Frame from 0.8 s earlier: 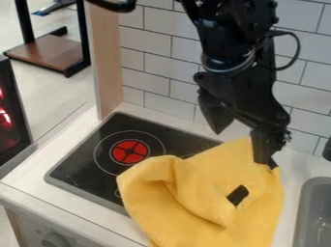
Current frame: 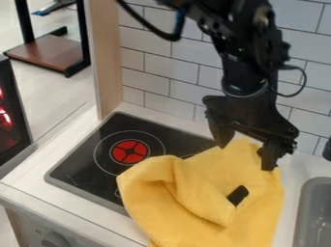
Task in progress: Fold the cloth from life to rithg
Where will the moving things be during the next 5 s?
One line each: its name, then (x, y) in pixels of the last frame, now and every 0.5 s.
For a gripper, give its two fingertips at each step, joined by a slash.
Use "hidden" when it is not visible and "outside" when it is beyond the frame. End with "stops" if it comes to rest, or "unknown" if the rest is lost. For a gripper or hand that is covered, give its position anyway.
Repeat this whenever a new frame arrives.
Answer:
yellow cloth: (209, 200) (209, 200) (209, 200) (209, 200) (210, 200) (210, 200) (223, 195) (226, 191) (215, 198) (202, 205) (195, 209)
black robot gripper: (222, 148)/(267, 170) (232, 153)/(276, 167) (253, 162)/(296, 172) (259, 169)/(296, 177) (266, 174)/(290, 180) (272, 177)/(282, 179) (285, 157)/(295, 159) (281, 136)/(292, 138) (236, 148)/(248, 151) (199, 182)/(211, 185) (181, 216)/(192, 218)

